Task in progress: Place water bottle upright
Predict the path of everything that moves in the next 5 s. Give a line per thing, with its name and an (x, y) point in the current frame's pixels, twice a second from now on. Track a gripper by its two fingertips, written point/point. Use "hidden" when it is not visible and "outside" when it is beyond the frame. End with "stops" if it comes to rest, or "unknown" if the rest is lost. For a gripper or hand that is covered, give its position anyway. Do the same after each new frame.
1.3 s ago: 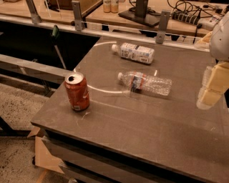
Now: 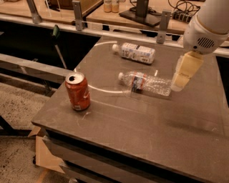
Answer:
clear plastic water bottle with red-striped label: (146, 84) (146, 84) (146, 84) (146, 84) (147, 82) (148, 73) (150, 64) (154, 66) (156, 63) (158, 64) (161, 67)
robot gripper: (176, 89)/(180, 41) (161, 92)/(166, 51) (147, 95)/(153, 61) (136, 96)/(142, 73) (136, 88)/(140, 77) (137, 78)/(140, 66) (140, 68)/(143, 54) (147, 70)/(149, 54) (150, 67)/(156, 53) (154, 68)/(162, 54) (157, 71)/(165, 58)

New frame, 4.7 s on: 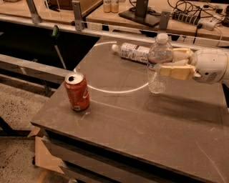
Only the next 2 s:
clear plastic water bottle with red-striped label: (159, 64) (162, 69) (164, 75) (169, 75) (168, 74)
robot gripper: (156, 68)/(164, 54) (158, 73)/(166, 60) (159, 81)/(167, 66) (168, 98)/(178, 57) (184, 101)/(191, 55)

